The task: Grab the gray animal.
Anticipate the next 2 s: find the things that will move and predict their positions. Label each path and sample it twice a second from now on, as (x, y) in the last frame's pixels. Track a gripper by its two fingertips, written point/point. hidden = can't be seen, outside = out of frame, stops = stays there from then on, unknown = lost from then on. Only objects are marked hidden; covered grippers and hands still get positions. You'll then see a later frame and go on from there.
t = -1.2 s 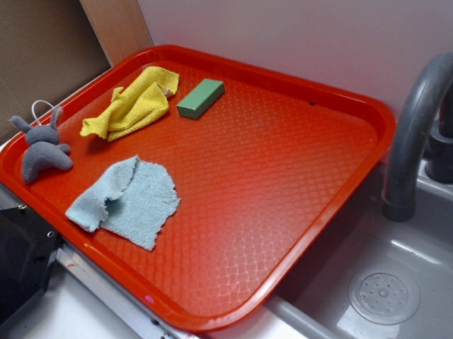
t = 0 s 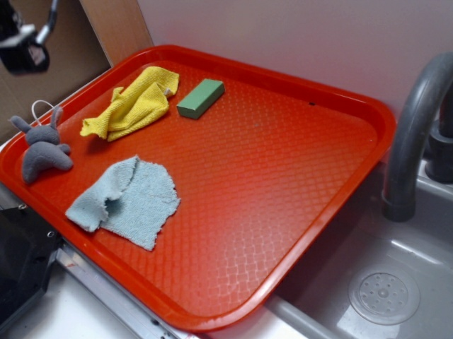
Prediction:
gray plush bunny: (42, 148) (42, 148) (40, 149) (40, 148) (35, 155)
black robot gripper: (25, 72)/(0, 76) (41, 111)/(0, 110) (56, 141)/(12, 137) (63, 149)/(24, 145) (57, 155)/(24, 149)

